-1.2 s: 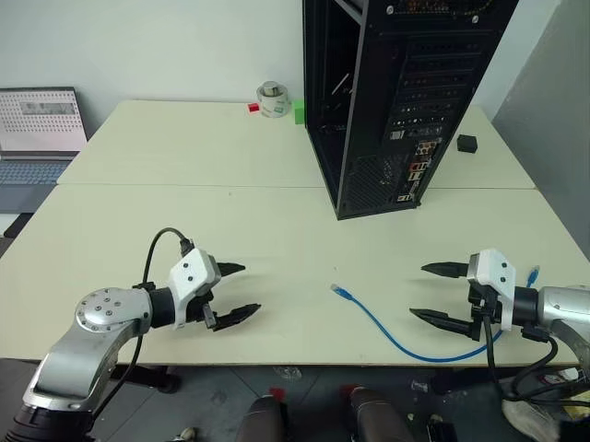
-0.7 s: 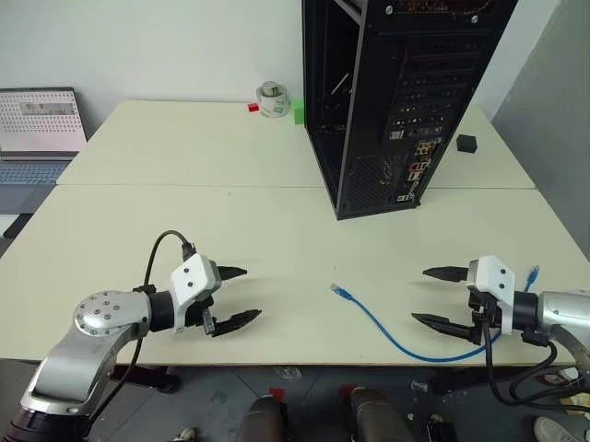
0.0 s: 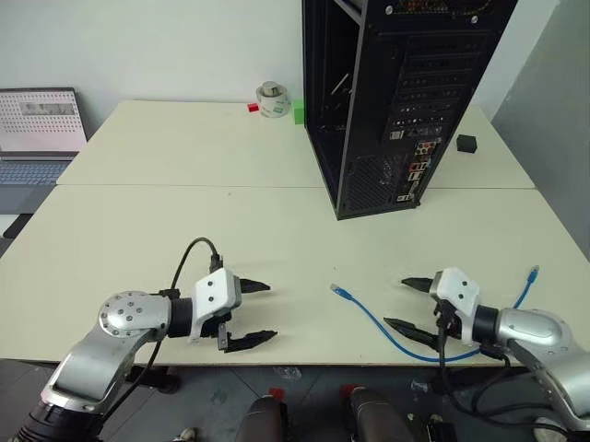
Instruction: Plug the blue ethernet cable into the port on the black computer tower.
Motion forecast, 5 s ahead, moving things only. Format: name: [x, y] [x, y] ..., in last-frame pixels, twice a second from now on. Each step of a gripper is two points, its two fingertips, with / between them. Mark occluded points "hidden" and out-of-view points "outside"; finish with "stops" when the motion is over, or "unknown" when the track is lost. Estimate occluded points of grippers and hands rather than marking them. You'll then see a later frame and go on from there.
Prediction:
blue ethernet cable: [439, 327] [439, 327] [440, 318] [440, 298] [429, 292] [421, 286] [425, 291] [428, 293] [429, 291] stops
left gripper: [270, 287]/[277, 332] [278, 296]/[282, 342] [281, 286]/[288, 330] [287, 264]/[297, 301] [295, 270]/[301, 292] [302, 275]/[304, 284] [309, 275]/[310, 284] [316, 272]/[315, 281] [321, 265]/[318, 275] [321, 261]/[318, 271] [321, 256]/[318, 267]
right gripper: [401, 281]/[383, 319] [373, 290]/[359, 317] [366, 293]/[360, 304] [357, 280]/[356, 285] [346, 276]/[345, 280] [336, 273]/[336, 277] [352, 266]/[349, 287] [354, 262]/[348, 288] [340, 261]/[333, 279] [335, 261]/[330, 273] [330, 261]/[327, 267]

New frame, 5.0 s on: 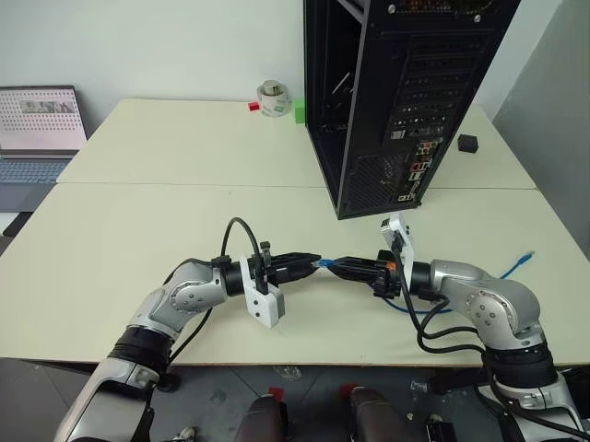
blue ethernet cable: [425, 289] [444, 278] [469, 264] [482, 258] [485, 259] [486, 258] [485, 257] [482, 256] [479, 255] [474, 253] [470, 250]
left gripper: [321, 256]/[318, 267] [326, 238]/[331, 255] [334, 216]/[348, 240] [345, 202]/[363, 225] [350, 195]/[369, 217] [350, 193]/[370, 214] [348, 193]/[368, 214] stops
right gripper: [330, 261]/[327, 267] [365, 231]/[360, 236] [408, 195]/[402, 199] [425, 179]/[419, 183] [425, 177]/[419, 181] [425, 176]/[418, 179] [427, 173]/[420, 177] [424, 172]/[417, 176] [421, 171]/[415, 175] [417, 169]/[411, 173] [412, 166]/[407, 170]

